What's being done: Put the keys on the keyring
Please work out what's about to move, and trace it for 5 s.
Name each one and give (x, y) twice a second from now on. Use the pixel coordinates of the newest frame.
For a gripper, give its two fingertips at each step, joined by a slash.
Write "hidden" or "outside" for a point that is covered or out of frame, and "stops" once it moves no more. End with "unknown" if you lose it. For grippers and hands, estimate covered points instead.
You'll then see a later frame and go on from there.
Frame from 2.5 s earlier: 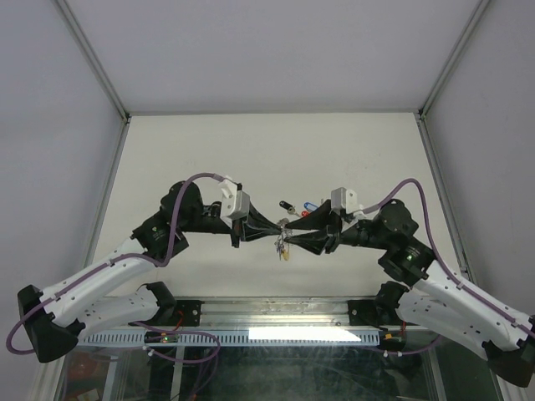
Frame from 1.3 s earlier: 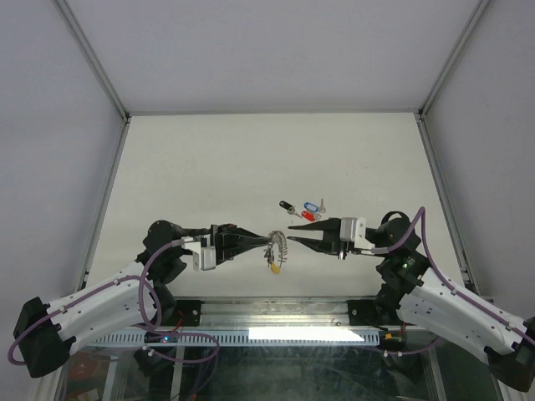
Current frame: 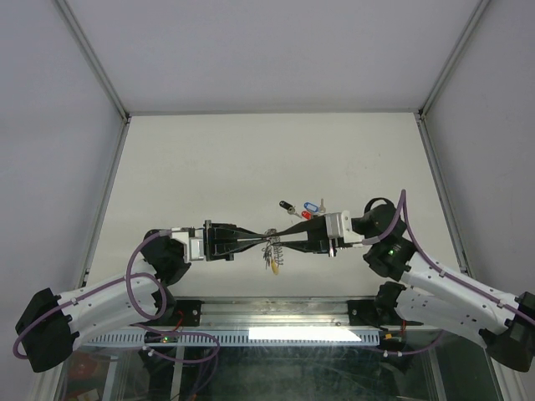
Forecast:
metal keyring with keys: (273, 249) (270, 247) (267, 245) (272, 246) (284, 249) (295, 252) (294, 256) stops
robot's left gripper: (269, 236)/(269, 238) (271, 239)/(271, 240) (270, 233)/(271, 244) (270, 230)/(271, 241) (262, 209)/(269, 224) (268, 214)/(274, 223) (268, 223)/(273, 233) (273, 222)/(279, 231) (280, 229)/(285, 238) (285, 234)/(288, 243) (287, 240)/(289, 250)
robot's right gripper: (271, 243)/(271, 237) (269, 241)/(269, 241) (270, 234)/(270, 234) (278, 234)/(278, 234) (288, 237)/(288, 237) (296, 239)/(296, 239) (297, 243)/(297, 243) (292, 244)/(292, 244) stops

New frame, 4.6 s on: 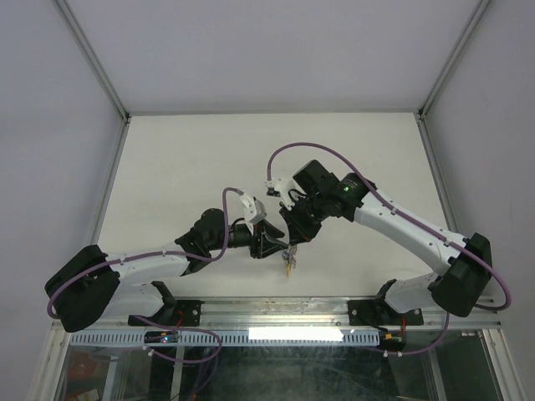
robot's left gripper: (285, 235)/(288, 245) (287, 240)/(289, 248) (289, 245)/(290, 251) (291, 246)/(291, 250) (291, 249)/(291, 250) (287, 253)/(287, 254) (287, 252)/(287, 253) (287, 252)/(287, 253) (287, 252)/(287, 253) (287, 252)/(287, 253) (284, 244)/(284, 256)
robot's right gripper: (292, 243)/(292, 243) (291, 242)/(291, 242) (291, 244)/(291, 244) (289, 246)/(289, 246) (290, 248)/(290, 247) (295, 252)/(296, 244) (289, 247)/(290, 240) (294, 252)/(294, 247) (289, 255)/(289, 251) (287, 254)/(287, 254) (291, 249)/(291, 249)

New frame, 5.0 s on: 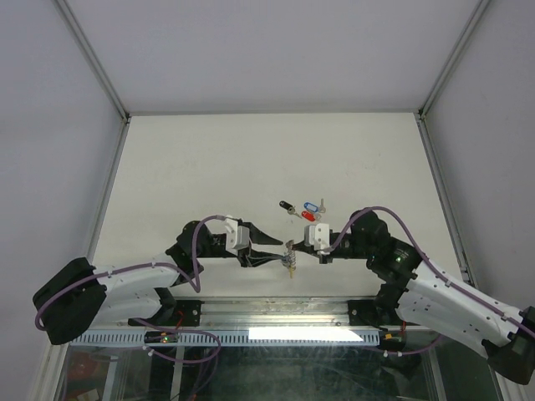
metal keyring with keys: (289, 257) (289, 256) (293, 258) (300, 263) (303, 267) (303, 267) (303, 268) (302, 268) (300, 268) (296, 269) (292, 268)
key with black tag: (289, 208) (289, 208) (289, 208) (289, 208) (289, 208) (289, 208) (289, 208) (289, 212) (285, 218) (280, 226) (274, 242)
robot's left gripper: (283, 244)/(284, 255) (281, 240)/(282, 250) (276, 222)/(281, 235) (276, 206)/(289, 214) (287, 207)/(296, 211) (288, 205)/(294, 209) (292, 206)/(294, 207) (287, 210)/(288, 211) (286, 213)/(286, 214) (283, 221)/(283, 222) (276, 236)/(276, 237)
robot's right gripper: (292, 248)/(292, 248) (292, 246)/(292, 246) (298, 249)/(298, 249) (307, 256)/(307, 256) (309, 258)/(309, 258) (309, 259)/(309, 259) (308, 260)/(308, 260) (308, 260)/(308, 260) (306, 260)/(306, 260) (301, 261)/(301, 261) (295, 262)/(295, 262)

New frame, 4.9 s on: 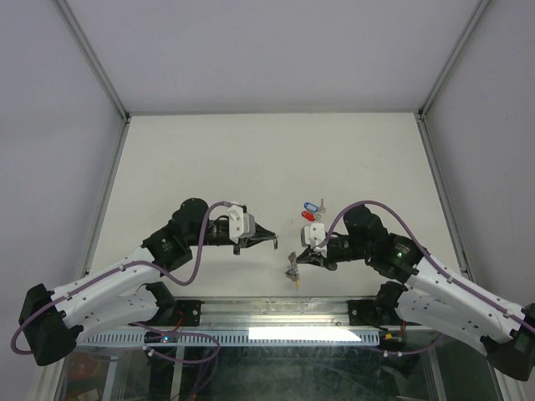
metal keyring with keys: (293, 268) (287, 269) (281, 266) stops
key with black tag: (274, 241) (273, 243) (275, 246) (275, 247) (274, 248) (274, 248) (274, 251) stops
robot's left gripper: (276, 235)/(276, 236) (275, 240)/(275, 241) (276, 243)/(276, 244) (275, 245)/(275, 246) (275, 247)/(275, 248) (276, 245)/(275, 246) (276, 250)/(275, 251) stops
robot's right gripper: (296, 261)/(296, 261) (289, 260)/(289, 260) (284, 257)/(284, 257) stops

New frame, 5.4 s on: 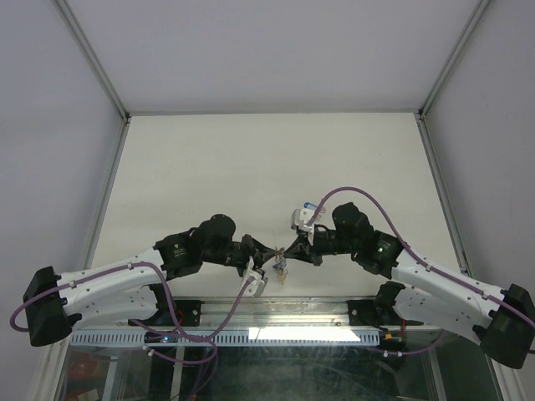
robot's left gripper: (276, 253)/(275, 254) (276, 254)/(276, 255) (277, 254)/(276, 256) (277, 246)/(276, 250) (278, 246)/(279, 252) (281, 242)/(283, 249) (281, 241)/(282, 248) (281, 243)/(282, 249) (282, 245)/(282, 248) stops

